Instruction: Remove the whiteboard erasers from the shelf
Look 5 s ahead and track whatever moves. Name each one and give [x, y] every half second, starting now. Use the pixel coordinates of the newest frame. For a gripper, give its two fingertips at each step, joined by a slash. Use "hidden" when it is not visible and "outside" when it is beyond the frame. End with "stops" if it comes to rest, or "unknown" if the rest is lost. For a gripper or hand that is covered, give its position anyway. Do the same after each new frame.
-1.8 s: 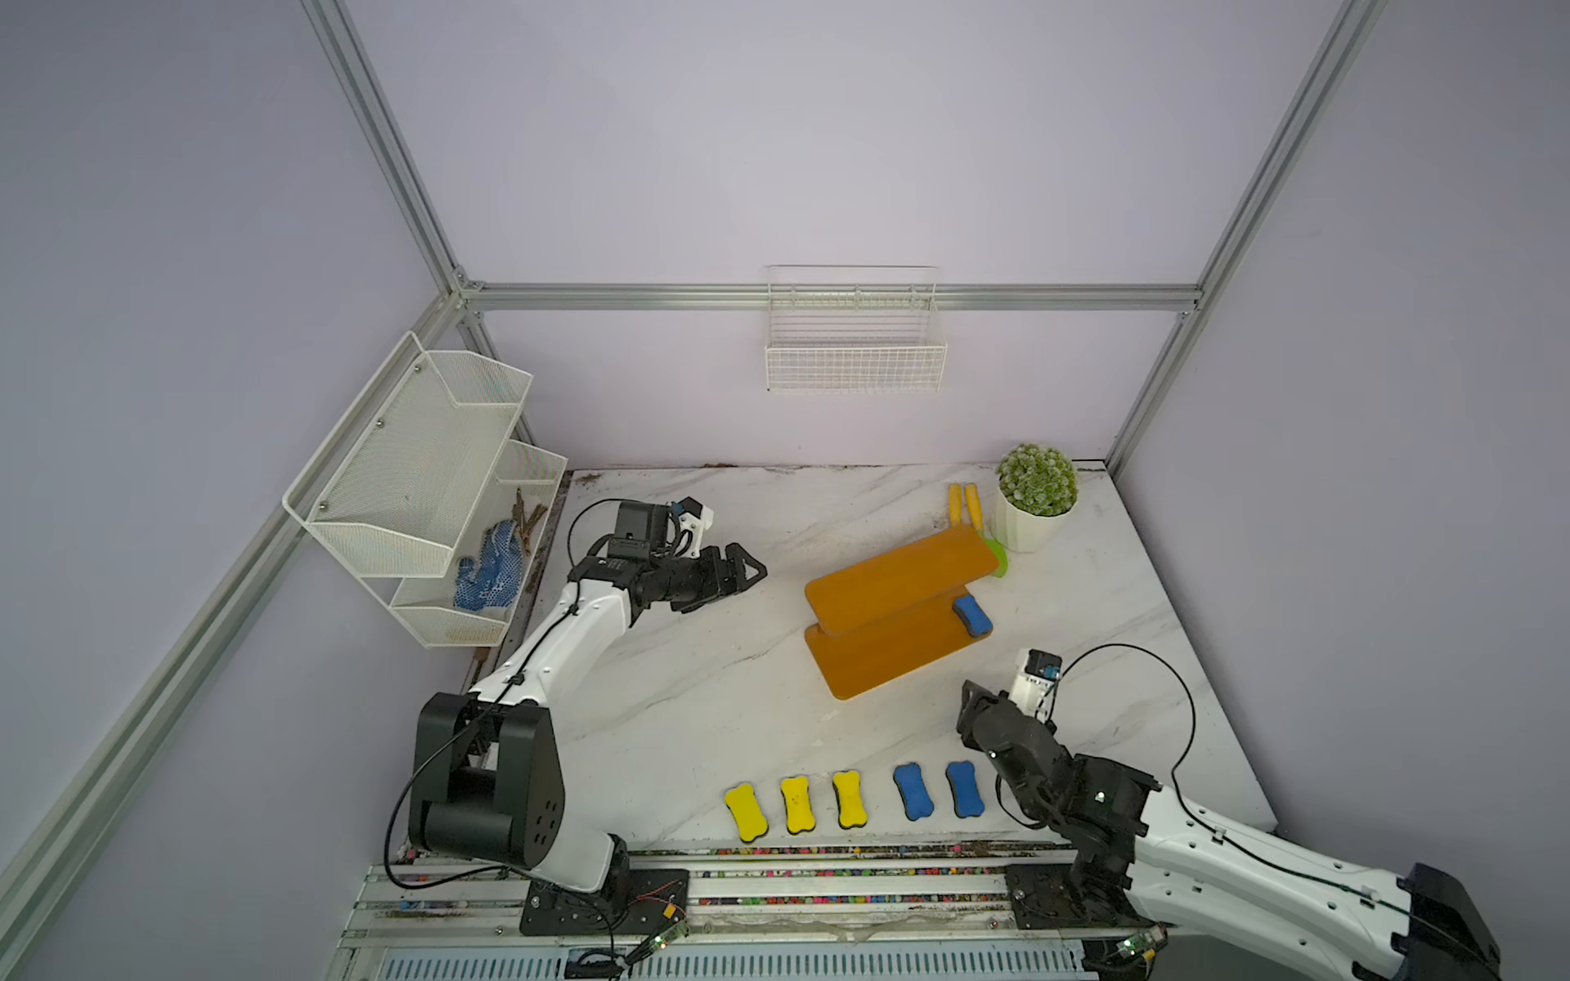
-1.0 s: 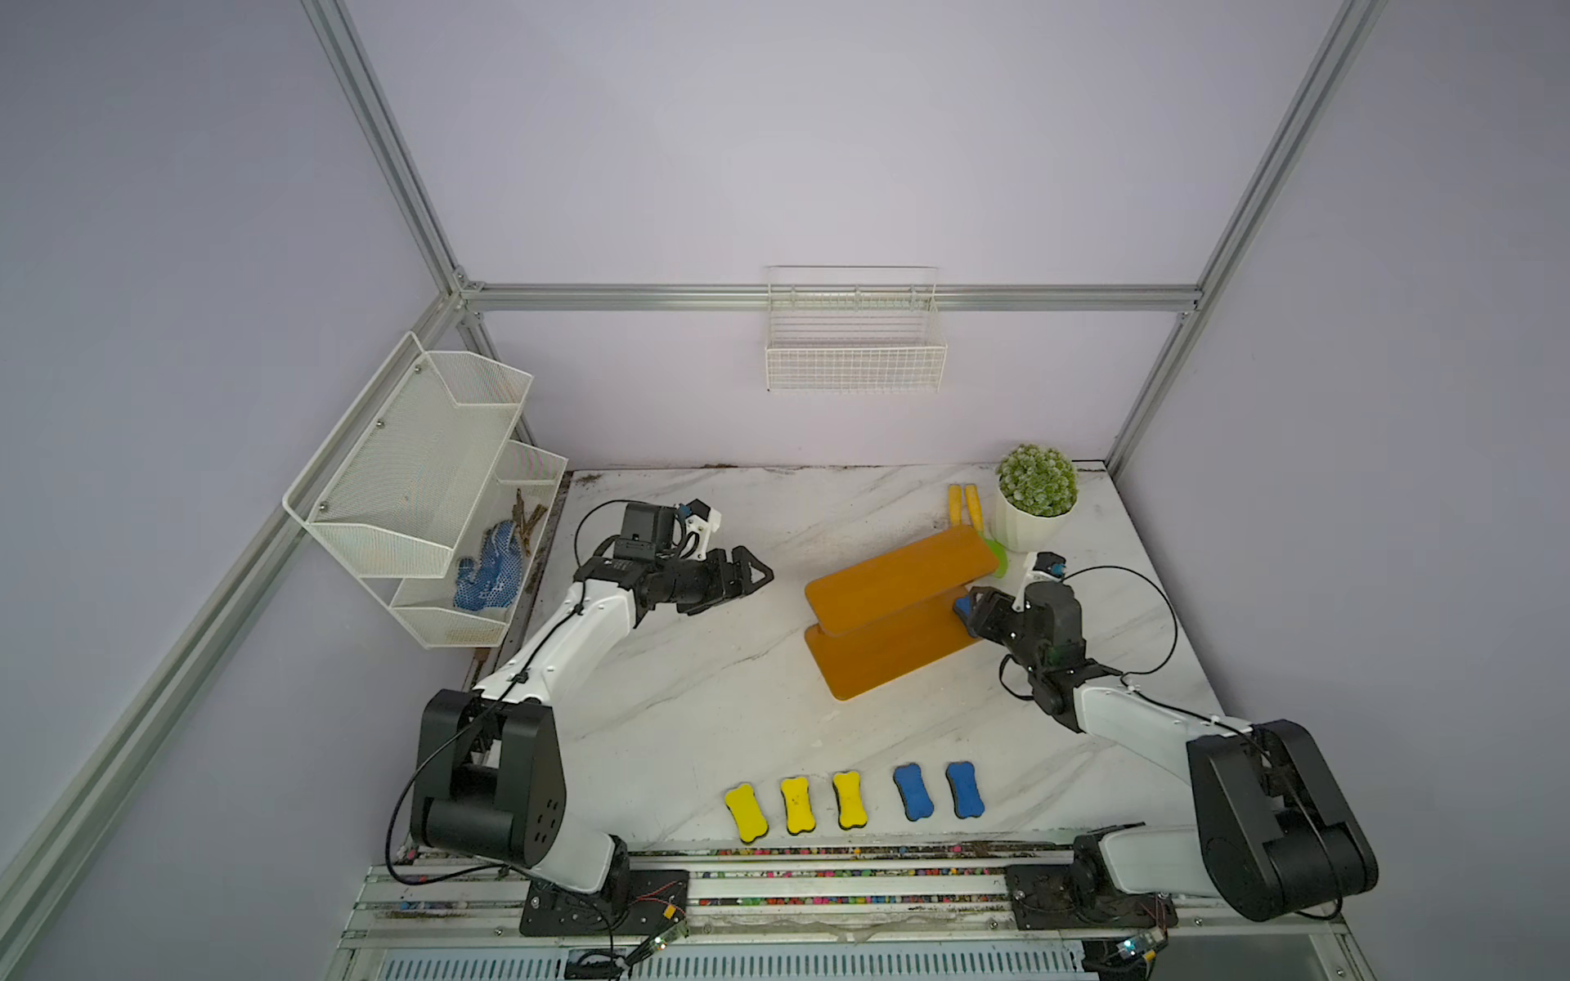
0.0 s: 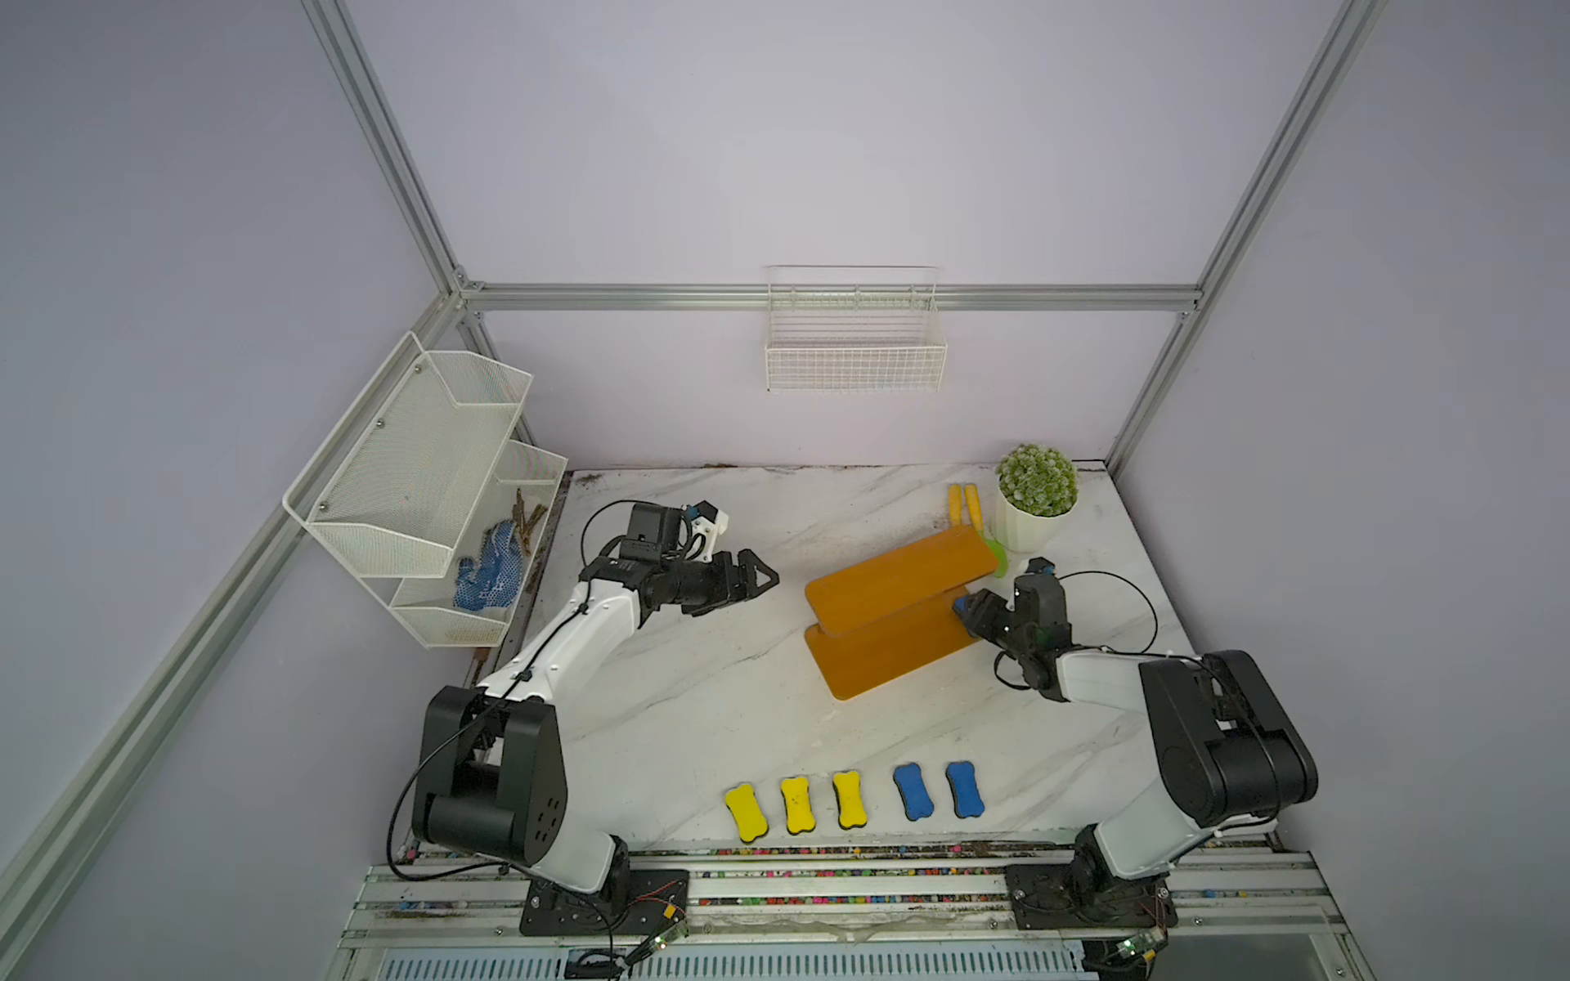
robot's right gripper: [968, 600]/[996, 614] [964, 607]/[992, 617] [950, 616]/[981, 623] [944, 608]/[980, 615] [956, 626]/[983, 633] [952, 613]/[984, 624] [955, 603]/[980, 613] [964, 616]/[982, 623] [979, 618]/[997, 624] [985, 704]/[1005, 710] [977, 769]/[1000, 772]

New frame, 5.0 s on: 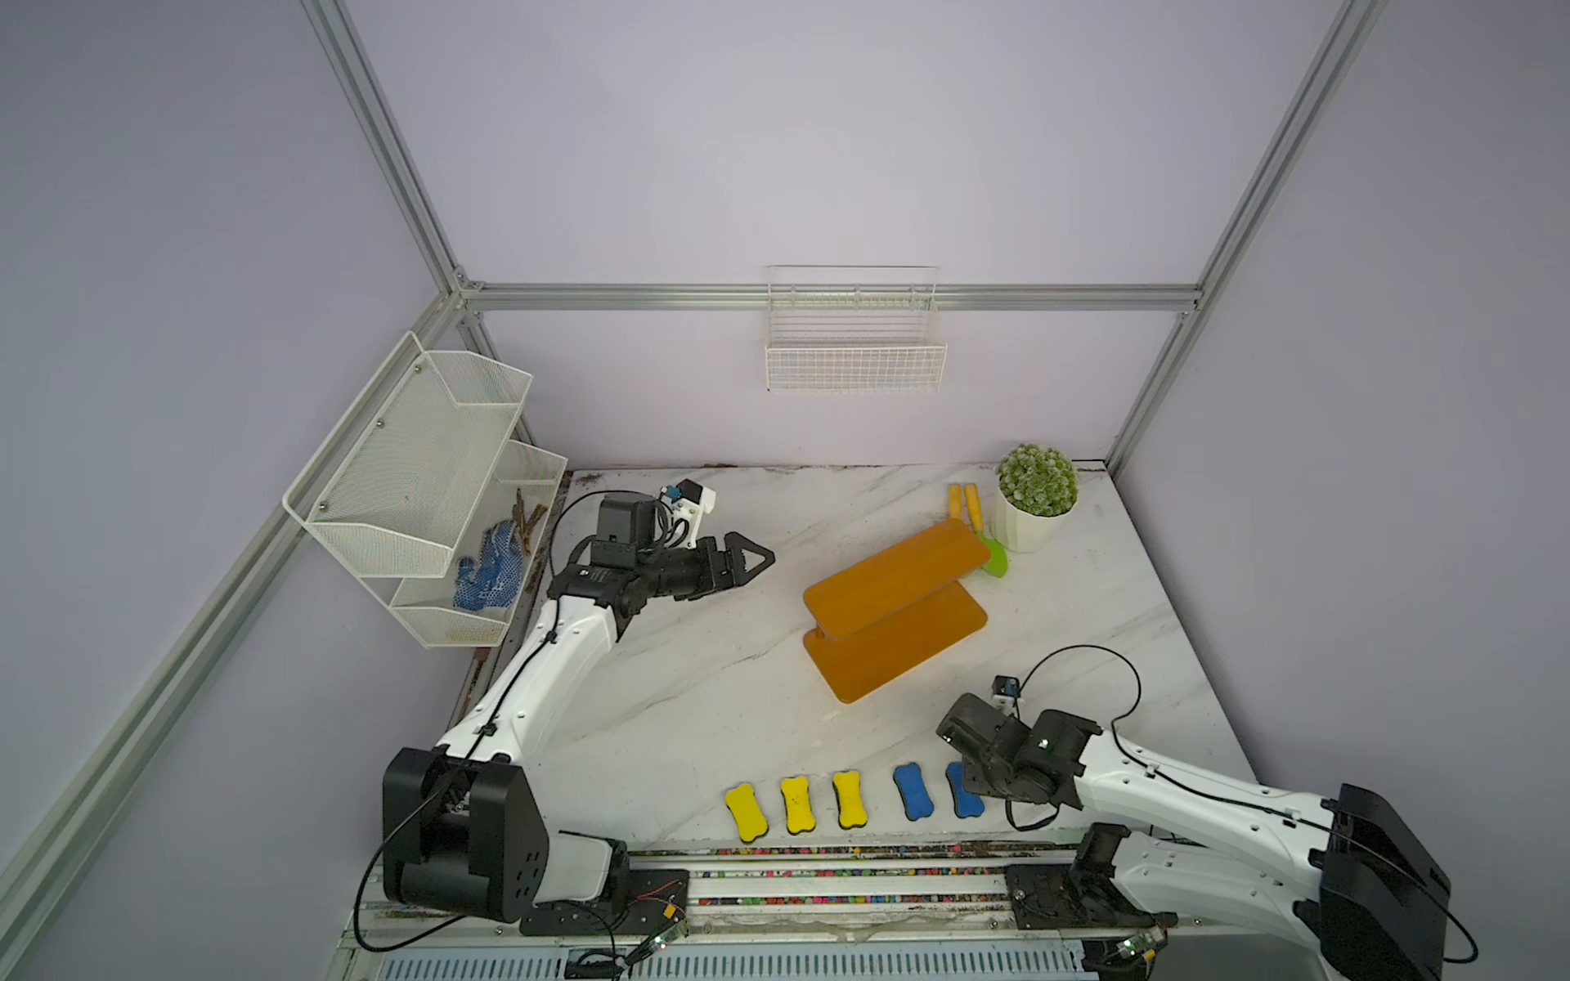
robot's right gripper: [977, 769]/[1000, 772] [978, 748]/[1006, 754] [961, 736]/[969, 738] [963, 750]/[969, 751] [979, 750]/[982, 751] [978, 756]/[979, 756] [984, 766]/[984, 767] [1000, 771]/[1001, 771] [996, 713]/[1014, 721] [997, 728]/[1016, 736] [994, 740]/[1011, 748]

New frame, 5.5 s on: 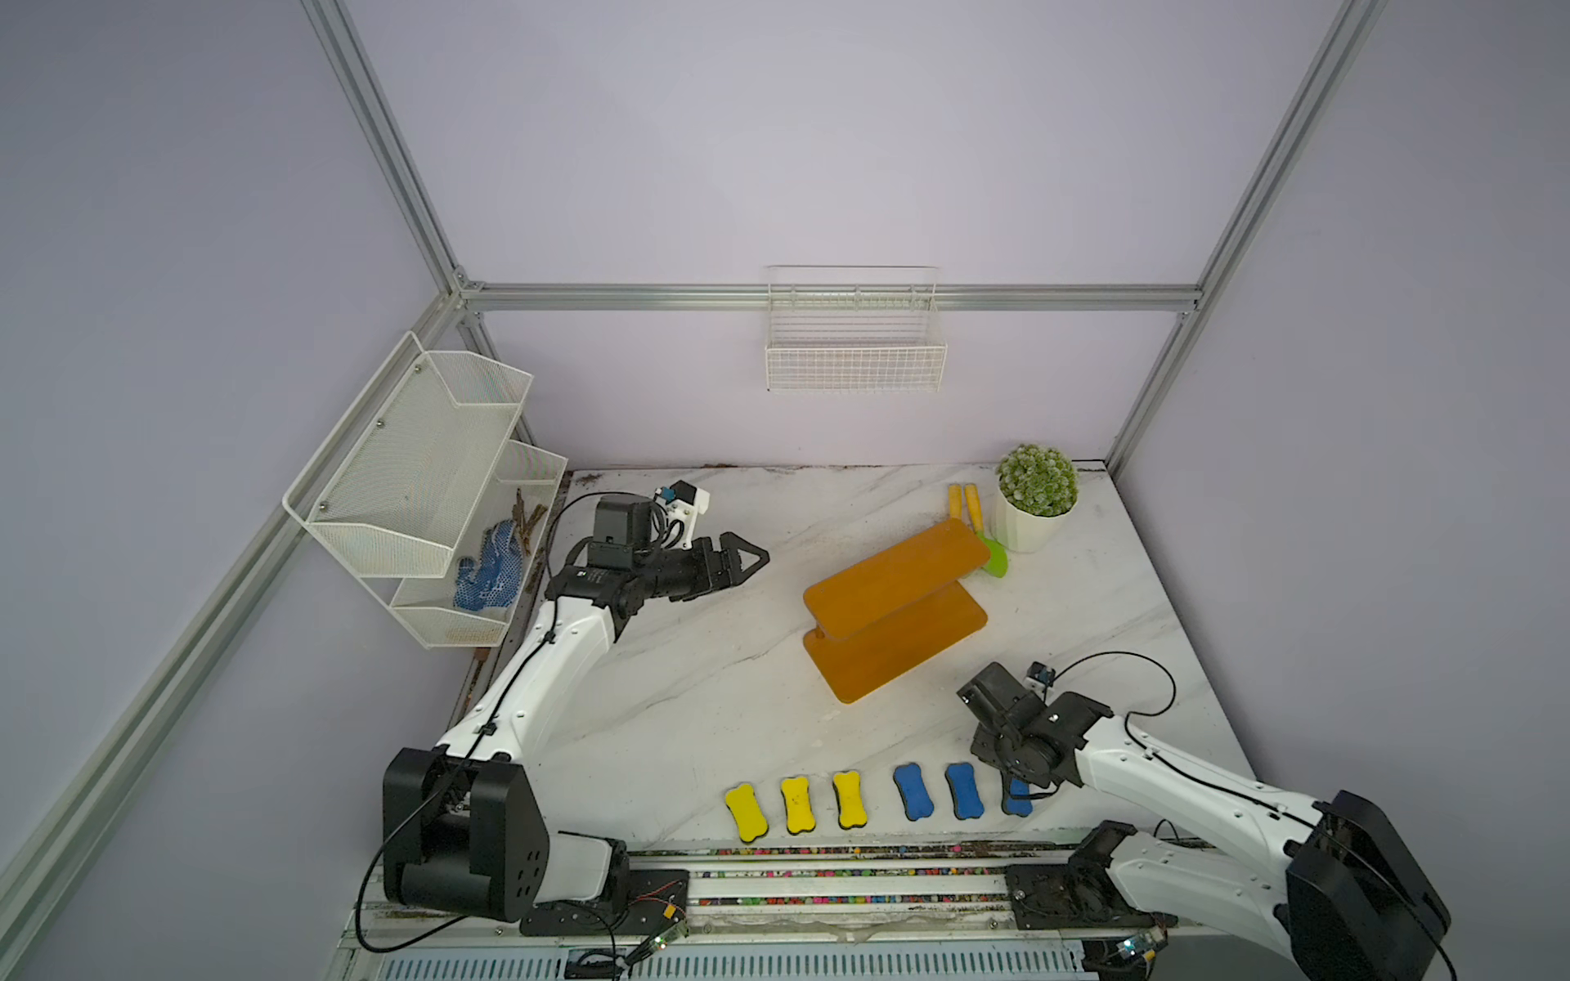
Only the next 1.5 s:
robot's left gripper: [731, 570]/[767, 557] [661, 565]/[719, 554] [584, 657]/[647, 655] [611, 606]/[669, 606]
robot's right gripper: [994, 744]/[1010, 751] [978, 628]/[1012, 633] [1021, 621]/[1078, 631] [1021, 577]/[1082, 589]

